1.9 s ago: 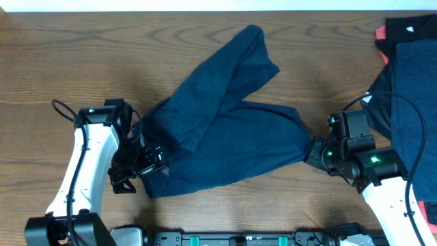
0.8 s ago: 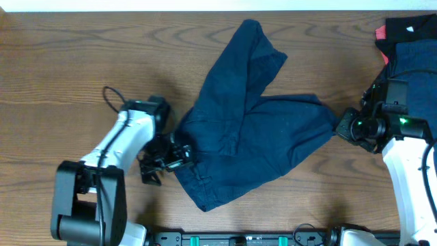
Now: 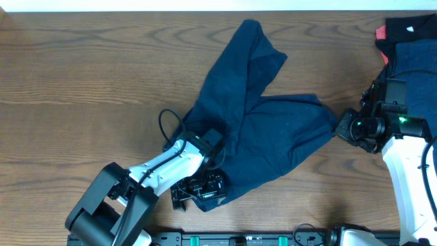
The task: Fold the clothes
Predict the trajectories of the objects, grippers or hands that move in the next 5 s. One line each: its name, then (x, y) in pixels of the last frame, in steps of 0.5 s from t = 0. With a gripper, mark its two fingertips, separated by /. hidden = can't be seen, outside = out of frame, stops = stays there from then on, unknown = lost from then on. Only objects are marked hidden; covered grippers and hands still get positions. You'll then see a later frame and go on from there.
dark blue shorts: (249, 127) (248, 127) (249, 126) (256, 125) (257, 119) (253, 110) (263, 53) (253, 37) (232, 70) (231, 89) (245, 108)
robot's left gripper: (185, 211)/(217, 203) (195, 215)/(213, 209) (200, 211)/(201, 211) (188, 189)/(189, 189) (179, 128)/(180, 128) (174, 64)/(175, 64) outside outside (168, 106)/(169, 105) (184, 142)/(185, 142) (181, 160)/(182, 160)
robot's right gripper: (340, 129)/(340, 129) (340, 131)/(340, 131) (340, 133)/(340, 133) (351, 129)/(351, 129) (399, 91)/(399, 91) (416, 45)/(416, 45) outside (381, 1)/(381, 1) (311, 94)/(311, 94) (328, 107)/(328, 107) (359, 136)/(359, 136)

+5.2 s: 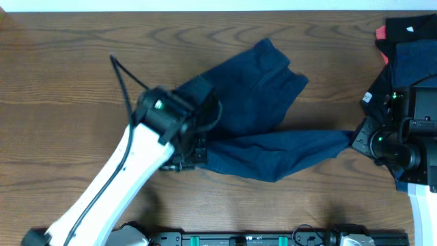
dark blue shorts: (251, 118) (254, 124) (249, 128) (236, 129) (224, 130) (216, 131) (213, 129) (211, 128) (211, 128) (211, 128) (215, 128)
robot's left gripper: (184, 164)/(185, 164) (165, 174)/(166, 174) (167, 161)/(168, 161) (148, 153)/(149, 153) (145, 151)/(146, 151) (140, 143)/(141, 143) (137, 141)/(140, 139) (113, 154)/(136, 139) (147, 150)/(148, 149) (156, 165)/(156, 165) (158, 163)/(159, 163)
robot's right gripper: (362, 137)/(362, 137) (364, 107)/(364, 107) (331, 69)/(331, 69) (308, 49)/(308, 49) (297, 52)/(297, 52) (287, 55)/(287, 55) (280, 54)/(285, 56) (271, 47)/(293, 56) (272, 74)/(272, 74) (266, 103)/(266, 103) (275, 117)/(275, 117)

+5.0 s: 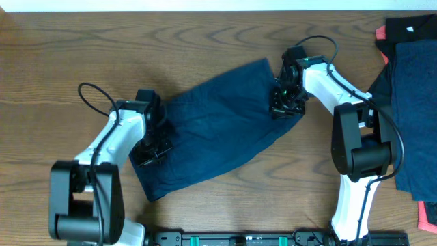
dark blue shorts: (215, 128) (221, 125) (225, 122) (225, 122) (225, 122) (226, 122) (229, 119) (237, 121) (243, 123) stops
robot's left gripper: (158, 163)/(159, 163) (160, 156)/(161, 156) (156, 124)/(156, 124) (151, 117)/(152, 117) (156, 148)/(157, 147) (159, 151)/(160, 151) (161, 139)/(162, 139) (162, 125)/(163, 125) (160, 129)/(161, 129) (196, 128)/(196, 128) (209, 142)/(210, 142)
robot's right gripper: (275, 117)/(275, 117) (289, 124)/(289, 124) (304, 130)/(304, 130) (313, 110)/(314, 111) (275, 81)/(284, 82) (275, 104)/(275, 104) (288, 113)/(288, 113) (301, 124)/(301, 124) (313, 120)/(320, 123) (269, 119)/(269, 119) (256, 135)/(256, 135)

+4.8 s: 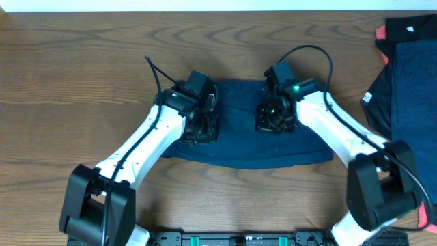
dark blue shorts: (244, 124) (243, 126) (236, 131) (240, 130) (247, 129) stops
robot's left gripper: (208, 138)/(209, 138) (208, 151)/(208, 151) (185, 153)/(185, 153) (171, 146)/(172, 145) (170, 123)/(170, 123) (188, 131)/(189, 131) (190, 138)/(190, 138) (177, 147)/(178, 147) (161, 149)/(161, 149) (164, 140)/(165, 140) (187, 155)/(188, 155)
robot's right gripper: (260, 129)/(260, 129) (260, 143)/(260, 143) (283, 149)/(283, 149) (294, 147)/(294, 147) (307, 103)/(307, 103) (292, 135)/(292, 135) (278, 170)/(278, 170) (303, 175)/(303, 175) (315, 163)/(315, 163) (293, 147)/(293, 147) (287, 162)/(287, 162)

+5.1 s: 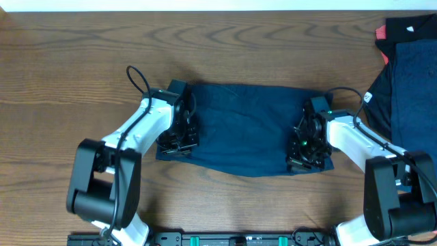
dark blue shorts: (246, 129) (243, 130) (240, 132) (238, 133) (237, 133) (230, 133) (223, 133) (215, 133) (214, 133) (208, 133) (195, 131)
robot's left gripper: (187, 155)/(188, 155) (176, 161)/(177, 161) (158, 160)/(158, 160) (169, 133)/(170, 133) (183, 140)/(184, 140) (172, 137)/(173, 137) (155, 139)/(156, 138) (163, 100)/(164, 99) (167, 107)/(167, 107) (149, 105)/(150, 105) (127, 97)/(132, 94)
robot's right gripper: (289, 168)/(289, 168) (305, 170)/(305, 170) (328, 157)/(328, 157) (297, 124)/(298, 124) (295, 139)/(295, 139) (309, 145)/(309, 145) (324, 132)/(324, 132) (283, 95)/(283, 95) (271, 115)/(271, 115) (287, 113)/(287, 113) (304, 100)/(304, 100)

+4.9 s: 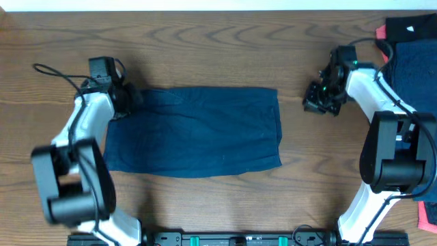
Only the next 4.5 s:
dark blue shorts: (195, 131) (194, 131) (194, 131) (201, 131) (228, 130) (251, 130) (251, 130) (251, 130) (251, 130) (256, 130)
robot's left gripper: (132, 102)/(134, 100) (114, 117)/(139, 99) (111, 132)/(139, 113) (111, 133)/(139, 114) (112, 133)/(141, 115) (128, 138)/(155, 124) (143, 127)/(170, 119) (154, 131)/(179, 124) (163, 131)/(184, 122) (182, 134)/(184, 134)
robot's right gripper: (306, 107)/(306, 107) (257, 109)/(258, 110) (255, 134)/(255, 134) (272, 135)/(272, 135) (306, 129)/(306, 129) (329, 128)/(332, 129) (308, 105)/(337, 116) (294, 112)/(322, 118) stops

